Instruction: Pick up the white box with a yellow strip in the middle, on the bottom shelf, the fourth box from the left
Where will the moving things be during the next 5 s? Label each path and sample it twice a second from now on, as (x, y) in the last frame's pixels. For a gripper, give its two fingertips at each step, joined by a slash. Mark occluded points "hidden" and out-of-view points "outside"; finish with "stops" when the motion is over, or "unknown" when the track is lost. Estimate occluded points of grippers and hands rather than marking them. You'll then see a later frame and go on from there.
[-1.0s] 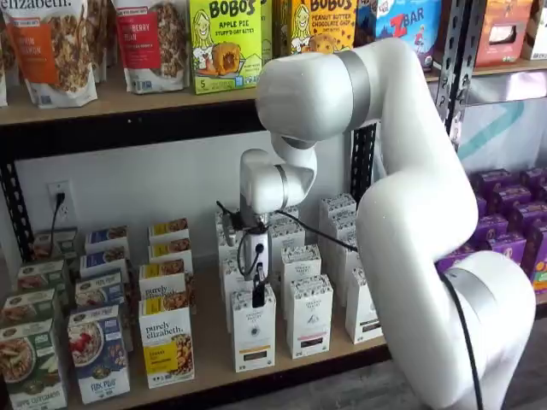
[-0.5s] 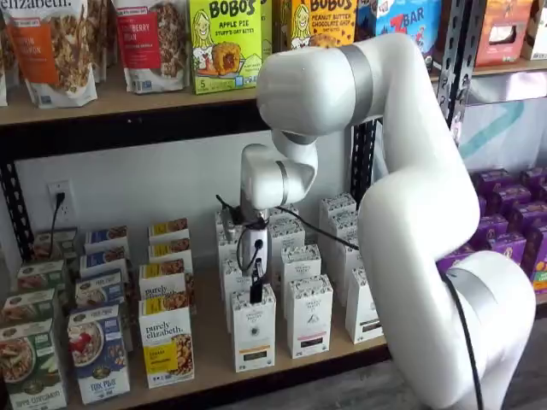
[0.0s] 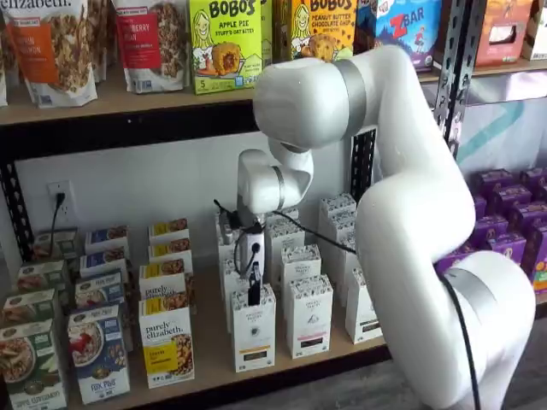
gripper: (254, 301)/(246, 278) (254, 302)/(246, 278) (254, 302)/(247, 279) (253, 305)/(246, 283) (255, 311)/(248, 288) (257, 317)/(250, 294) (257, 319)/(250, 296) (254, 320)/(248, 299) (252, 319)/(247, 300) (251, 318)/(246, 303) (250, 317)/(246, 305)

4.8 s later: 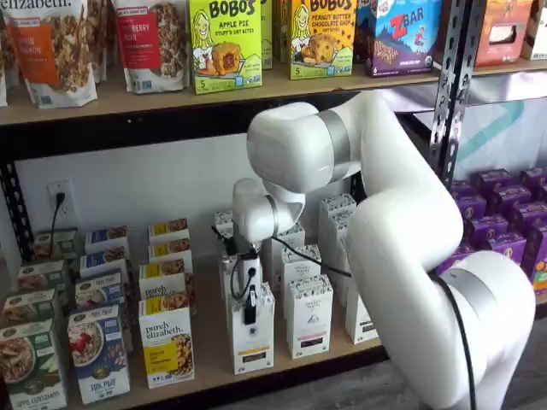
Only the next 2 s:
white box with yellow strip: (252, 330) (252, 329) (256, 335) (261, 341) (261, 346)
gripper: (250, 317)/(246, 305) (250, 317)/(246, 304) (253, 322)/(249, 308) (258, 329)/(254, 315) (258, 334)/(254, 318)

